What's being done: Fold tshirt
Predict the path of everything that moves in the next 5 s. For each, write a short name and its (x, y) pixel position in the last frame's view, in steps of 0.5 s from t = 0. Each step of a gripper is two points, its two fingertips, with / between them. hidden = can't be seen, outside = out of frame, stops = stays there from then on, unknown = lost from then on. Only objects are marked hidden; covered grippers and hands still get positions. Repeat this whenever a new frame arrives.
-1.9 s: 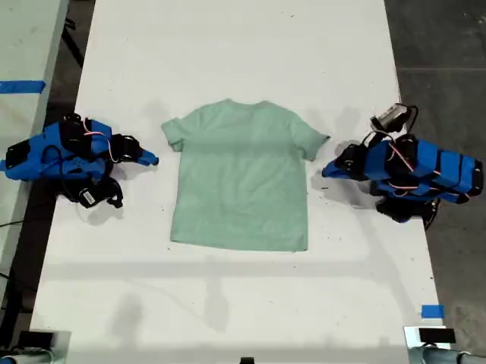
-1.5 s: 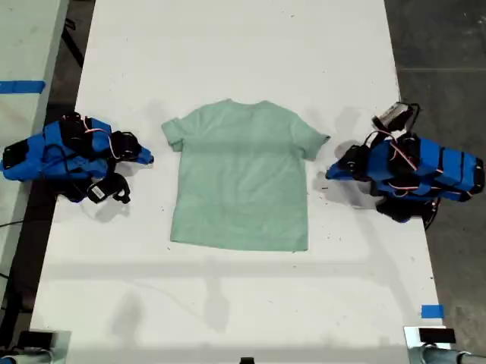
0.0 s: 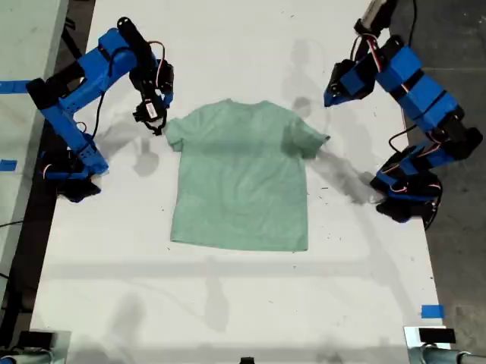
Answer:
mint green t-shirt: (243, 174) (243, 174) (245, 174) (253, 174) (255, 174) (246, 176) (243, 175) (243, 175) (243, 175) (243, 175) (236, 170)
left gripper: (169, 105)/(165, 108) (169, 107)/(166, 110) (170, 107)/(166, 110) (171, 107)/(167, 110) (171, 107)/(167, 110) (171, 107)/(167, 110) (172, 108)/(167, 111) (185, 110)/(167, 112) (202, 114)/(174, 117) (210, 122)/(182, 126) (196, 121)/(187, 126)
right gripper: (325, 103)/(327, 106) (305, 125)/(330, 129) (307, 140)/(325, 142) (320, 140)/(323, 142) (313, 124)/(317, 125) (267, 135)/(271, 136) (238, 134)/(264, 139) (256, 124)/(286, 130) (269, 127)/(296, 131) (276, 132)/(303, 136) (282, 133)/(308, 137)

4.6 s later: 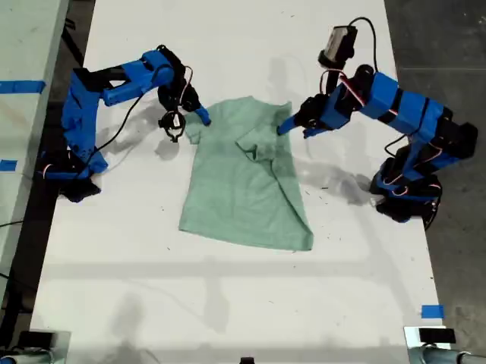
mint green t-shirt: (243, 175) (234, 168) (223, 161) (226, 162) (229, 163) (229, 163) (229, 163) (229, 163) (236, 163) (238, 162) (232, 162)
left gripper: (208, 124)/(183, 128) (193, 121)/(188, 125) (178, 106)/(174, 109) (216, 109)/(211, 111) (260, 133)/(224, 134) (227, 105)/(197, 102) (201, 152)/(172, 146) (200, 166)/(170, 160) stops
right gripper: (278, 133)/(305, 137) (283, 133)/(308, 137) (284, 136)/(309, 140) (283, 136)/(308, 140) (284, 140)/(310, 143) (284, 143)/(310, 146) (275, 166)/(301, 164) (272, 192)/(295, 186) (281, 191)/(293, 189) (279, 185)/(282, 186) (248, 189)/(258, 190)

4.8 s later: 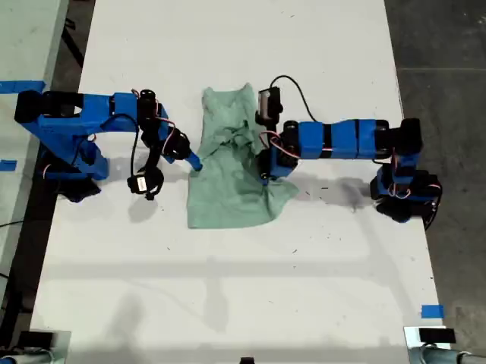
mint green t-shirt: (235, 162) (227, 162) (228, 163) (229, 164) (229, 164) (224, 163) (216, 163) (217, 162) (223, 162) stops
left gripper: (200, 170)/(169, 163) (200, 170)/(170, 163) (201, 170)/(171, 164) (201, 171)/(172, 165) (204, 178)/(175, 172) (198, 184)/(183, 181) (186, 179)/(180, 179) (202, 176)/(197, 177) (227, 183)/(212, 180) (221, 187)/(194, 180) (209, 190)/(176, 182)
right gripper: (264, 182)/(267, 184) (225, 199)/(245, 199) (230, 192)/(253, 191) (236, 187)/(262, 185) (242, 185)/(267, 183) (246, 184)/(271, 182) (248, 184)/(272, 182) (249, 185)/(273, 182) (250, 186)/(275, 184) (253, 189)/(276, 187) (246, 199)/(273, 196)

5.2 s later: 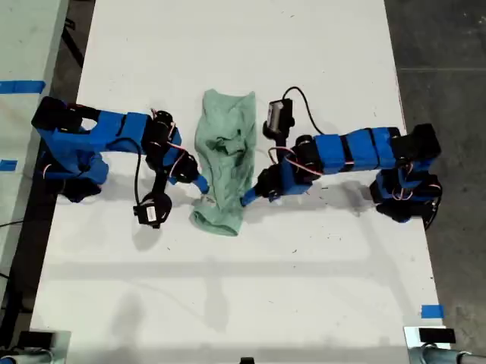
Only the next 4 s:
mint green t-shirt: (226, 161) (226, 161) (226, 161) (226, 161) (229, 184) (232, 160) (233, 153) (233, 147) (233, 143)
left gripper: (207, 192)/(172, 184) (208, 198)/(184, 193) (209, 204)/(195, 202) (209, 207)/(204, 208) (216, 226)/(212, 227) (225, 178)/(220, 179) (201, 156)/(193, 158) (177, 134)/(166, 136) (163, 121)/(150, 124)
right gripper: (241, 204)/(270, 201) (238, 210)/(258, 208) (235, 217)/(246, 216) (236, 221)/(239, 221) (250, 237)/(253, 238) (247, 184)/(250, 187) (264, 156)/(274, 162) (281, 128)/(298, 138) (292, 111)/(313, 124)

